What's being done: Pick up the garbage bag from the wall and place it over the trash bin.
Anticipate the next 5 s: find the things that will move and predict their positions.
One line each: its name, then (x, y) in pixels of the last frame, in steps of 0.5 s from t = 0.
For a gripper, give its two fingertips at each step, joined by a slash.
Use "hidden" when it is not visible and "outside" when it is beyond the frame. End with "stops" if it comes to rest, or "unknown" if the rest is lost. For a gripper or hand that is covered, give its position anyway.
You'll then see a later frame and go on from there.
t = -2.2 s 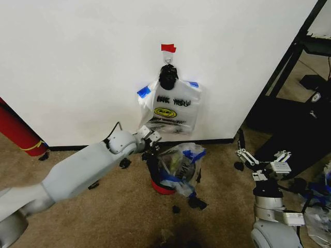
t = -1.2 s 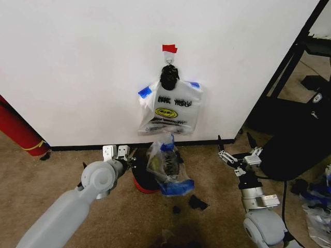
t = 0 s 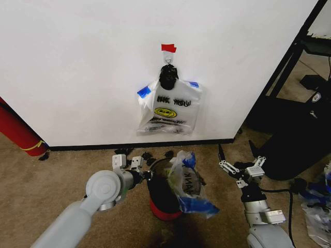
red and black trash bin: (173, 188) (175, 190) (174, 190) (173, 190) (173, 190) (173, 190) (173, 190) (173, 190) (175, 196) (171, 184) (168, 173)
clear smiley bag with blue tape: (189, 184) (190, 193) (189, 192) (188, 192) (188, 192) (188, 192) (187, 192) (186, 191) (186, 193) (183, 183) (181, 173)
robot's left gripper: (155, 172)/(155, 172) (154, 175)/(159, 175) (146, 167)/(161, 168) (151, 150)/(172, 159) (154, 159)/(174, 169) (151, 158)/(172, 167) (149, 158)/(169, 167) (147, 157)/(168, 166) (147, 157)/(168, 165) (154, 143)/(176, 159) (164, 149)/(179, 166)
robot's right gripper: (247, 143)/(221, 147) (245, 143)/(219, 148) (242, 145)/(216, 150) (244, 152)/(223, 156) (209, 170)/(196, 182) (201, 177)/(186, 184) (197, 179)/(183, 183) (193, 180)/(186, 182) (194, 184)/(194, 184) (196, 160)/(195, 160) (193, 160)/(193, 160)

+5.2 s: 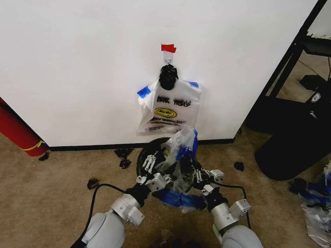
red and black trash bin: (166, 168) (164, 169) (167, 173) (173, 175) (167, 178) (176, 161) (180, 155) (178, 153) (174, 152) (170, 152) (168, 151)
clear smiley bag with blue tape: (179, 169) (177, 173) (175, 176) (172, 173) (168, 168) (174, 153) (176, 146) (174, 144) (170, 145) (166, 146) (164, 145)
robot's left gripper: (164, 149)/(175, 162) (160, 147)/(163, 149) (155, 145)/(155, 145) (139, 147)/(139, 147) (138, 155)/(138, 155) (134, 148)/(141, 153) (130, 158)/(150, 161) (146, 166)/(168, 173) (157, 173)/(172, 177) (160, 171)/(166, 173) (159, 171)/(162, 171)
robot's right gripper: (191, 160)/(191, 160) (190, 161)/(189, 161) (191, 163)/(191, 163) (198, 161)/(198, 161) (192, 160)/(192, 160) (202, 154)/(202, 154) (206, 151)/(206, 150) (204, 147)/(204, 147) (199, 148)/(199, 148) (196, 148)/(196, 148) (195, 148)/(194, 148)

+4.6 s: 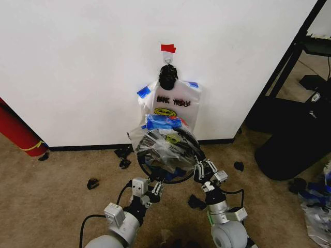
red and black trash bin: (169, 151) (168, 151) (173, 149) (179, 146) (175, 145) (172, 142) (173, 142) (175, 142) (174, 144) (177, 149) (177, 158)
clear smiley bag with blue tape: (165, 146) (163, 145) (170, 143) (178, 141) (175, 141) (172, 139) (173, 138) (174, 137) (174, 139) (176, 145) (177, 155)
robot's left gripper: (159, 170)/(165, 172) (160, 172)/(160, 172) (160, 172)/(160, 172) (153, 181)/(154, 181) (145, 177)/(145, 178) (156, 181)/(157, 181) (149, 178)/(149, 178) (144, 170)/(144, 170) (143, 172)/(143, 172) (129, 171)/(137, 178) (117, 143)/(134, 159)
robot's right gripper: (195, 148)/(195, 148) (194, 148)/(194, 148) (198, 147)/(198, 147) (207, 144)/(206, 144) (204, 147)/(204, 147) (197, 142)/(197, 142) (195, 142)/(195, 142) (204, 140)/(204, 140) (200, 145)/(200, 145) (205, 146)/(205, 146) (199, 149)/(199, 149)

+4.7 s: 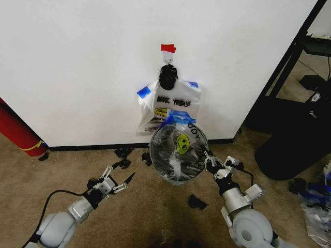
red and black trash bin: (179, 151) (176, 162) (172, 169) (169, 174) (168, 175) (166, 183) (165, 188) (170, 176) (177, 159) (173, 156) (170, 157)
clear smiley bag with blue tape: (179, 148) (175, 159) (172, 166) (169, 171) (168, 172) (165, 181) (163, 186) (168, 175) (176, 159) (173, 155) (169, 155)
robot's left gripper: (123, 161)/(134, 173) (118, 132)/(136, 150) (132, 138)/(148, 158) (140, 140)/(148, 151) (145, 148)/(145, 148) (138, 144)/(138, 144) (131, 145)/(131, 145) (130, 142)/(136, 147) (115, 132)/(136, 140) (155, 154)/(165, 158) (165, 163)/(165, 163)
robot's right gripper: (203, 147)/(203, 146) (198, 152)/(197, 152) (194, 155)/(194, 155) (191, 158)/(190, 158) (191, 157)/(190, 158) (185, 169)/(185, 169) (187, 169)/(187, 169) (192, 158)/(192, 158) (201, 150)/(201, 150) (196, 148)/(196, 148) (195, 147)/(194, 147)

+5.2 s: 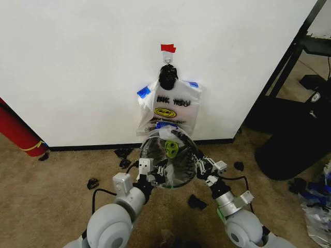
red and black trash bin: (169, 158) (165, 162) (161, 167) (158, 168) (156, 168) (156, 167) (156, 164) (153, 166) (151, 167) stops
clear smiley bag with blue tape: (168, 156) (165, 159) (160, 164) (157, 166) (155, 167) (155, 167) (155, 164) (152, 166) (149, 168) stops
robot's left gripper: (167, 161)/(167, 161) (162, 162)/(162, 162) (160, 157)/(160, 157) (157, 151)/(157, 151) (157, 148)/(157, 148) (163, 160)/(163, 160) (155, 166)/(155, 166) (158, 171)/(158, 171) (162, 163)/(162, 163) (165, 154)/(165, 154) (165, 150)/(165, 150)
robot's right gripper: (193, 148)/(192, 148) (189, 152)/(189, 152) (186, 157)/(186, 157) (183, 159)/(183, 159) (179, 163)/(179, 163) (181, 158)/(181, 158) (182, 157)/(181, 157) (179, 158)/(179, 158) (175, 161)/(175, 162) stops

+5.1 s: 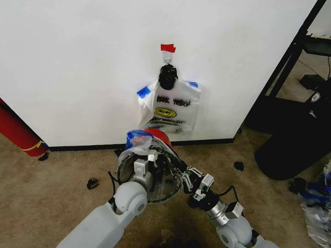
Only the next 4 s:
red and black trash bin: (151, 166) (158, 162) (165, 154) (171, 146) (175, 140) (172, 141) (168, 142) stops
clear smiley bag with blue tape: (149, 167) (158, 161) (165, 154) (172, 147) (176, 141) (173, 142) (170, 142) (167, 143) (168, 144)
robot's left gripper: (165, 152)/(165, 152) (164, 163)/(164, 163) (140, 134)/(140, 134) (117, 140)/(119, 141) (137, 173)/(149, 180) (136, 165)/(156, 174) (135, 164)/(155, 171) (133, 164)/(153, 172) (133, 162)/(152, 172)
robot's right gripper: (175, 160)/(175, 160) (182, 153)/(182, 153) (188, 148)/(188, 148) (194, 147)/(194, 147) (203, 141)/(203, 140) (199, 146)/(199, 146) (193, 147)/(193, 147) stops

